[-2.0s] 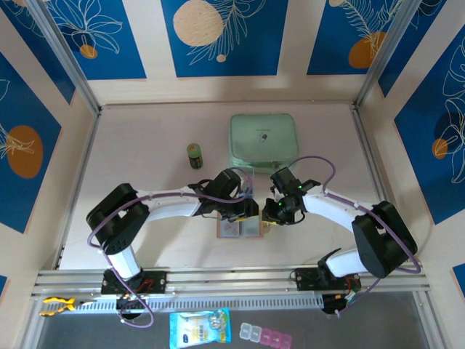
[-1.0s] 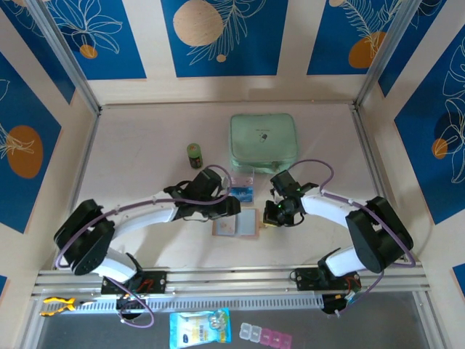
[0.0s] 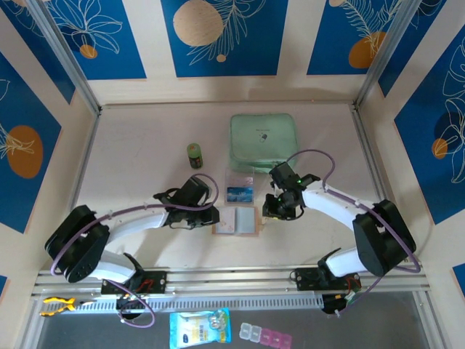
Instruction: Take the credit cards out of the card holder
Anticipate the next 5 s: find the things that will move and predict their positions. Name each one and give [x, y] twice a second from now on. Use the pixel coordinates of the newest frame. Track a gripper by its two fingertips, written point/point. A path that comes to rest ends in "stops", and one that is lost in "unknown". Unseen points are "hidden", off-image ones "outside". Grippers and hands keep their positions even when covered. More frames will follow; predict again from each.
robot's left gripper: [215, 217]/[218, 217] [217, 221]/[219, 221] [217, 222]/[219, 221] [221, 218]/[222, 217] [220, 219]/[221, 219] [220, 220]/[221, 219] [220, 220]/[221, 219] [220, 220]/[221, 220] [220, 219]/[221, 219] [224, 216]/[225, 216] [224, 218]/[225, 218]
robot's right gripper: [273, 211]/[277, 211] [254, 208]/[259, 209] [239, 210]/[244, 211] [235, 209]/[240, 211] [235, 211]/[240, 212] [235, 212]/[240, 214] [236, 213]/[241, 214] [238, 213]/[244, 214] stops

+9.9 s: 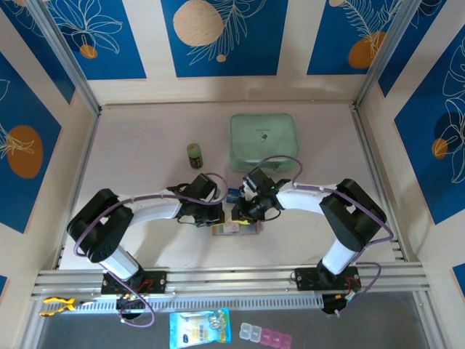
pale pink credit card: [231, 220] [230, 220] [239, 220] [246, 218] [245, 202] [245, 184] stops
robot's left gripper: [223, 220]/[224, 220] [223, 220]/[224, 220] [224, 220]/[224, 220] [224, 220]/[225, 220] [221, 212]/[223, 212] [210, 214]/[211, 214] [207, 214]/[208, 214] [206, 215]/[208, 214] [207, 215]/[208, 215] [210, 217]/[211, 217] [217, 219]/[217, 219]
robot's right gripper: [238, 215]/[242, 216] [240, 214]/[241, 215] [249, 215]/[249, 215] [255, 212]/[255, 212] [257, 198]/[257, 197] [255, 173]/[255, 173] [255, 171]/[255, 171] [255, 174]/[256, 173] [258, 174]/[259, 171] [256, 173]/[258, 171] [250, 193]/[251, 192]

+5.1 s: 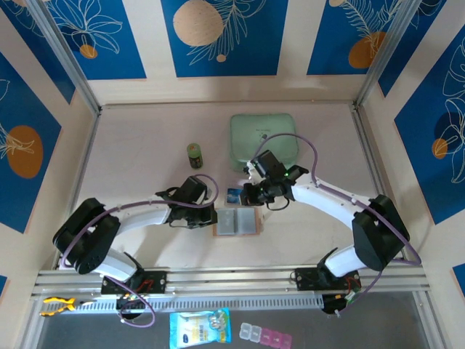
robot's left gripper: [217, 220]/[217, 219] [216, 222]/[217, 221] [216, 222]/[216, 222] [216, 222]/[216, 222] [216, 222]/[216, 222] [215, 222]/[215, 222] [215, 216]/[216, 215] [220, 217]/[225, 215] stops
robot's right gripper: [248, 196]/[249, 195] [233, 208]/[238, 209] [231, 216]/[237, 217] [229, 215]/[235, 215] [233, 215]/[239, 216] [237, 216]/[242, 216] [238, 215]/[242, 216] stops

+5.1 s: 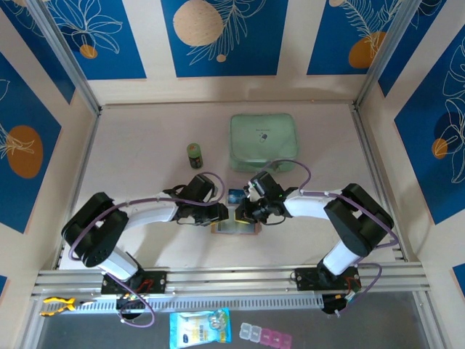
robot's left gripper: [221, 218]/[228, 216] [221, 218]/[229, 216] [222, 218]/[228, 216] [226, 216]/[231, 215] [234, 212]/[240, 211] [244, 217]/[252, 216] [244, 217]/[254, 215] [240, 211]/[251, 209] [239, 208]/[251, 206] [227, 213]/[235, 212] [218, 217]/[221, 216]
robot's right gripper: [240, 213]/[242, 213] [242, 214]/[243, 214] [242, 216]/[245, 217] [242, 216]/[245, 217] [253, 206]/[258, 208] [267, 212]/[275, 214] [269, 216]/[271, 217] [273, 214]/[274, 214] [274, 213]/[275, 214] [270, 204]/[274, 205] [246, 210]/[249, 210]

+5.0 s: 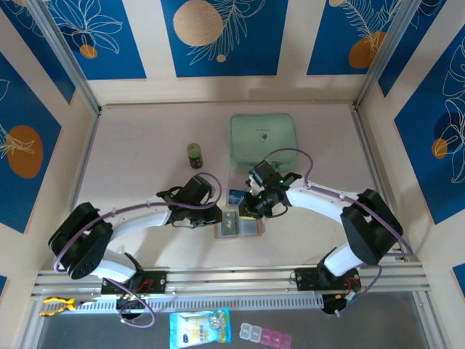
robot's right gripper: [246, 210]/[248, 210] [246, 216]/[247, 216] [243, 215]/[246, 215] [237, 212]/[243, 213] [236, 214]/[241, 215] [236, 216]/[240, 217] [239, 216]/[244, 216] [238, 212]/[243, 212] [242, 216]/[247, 217] stops

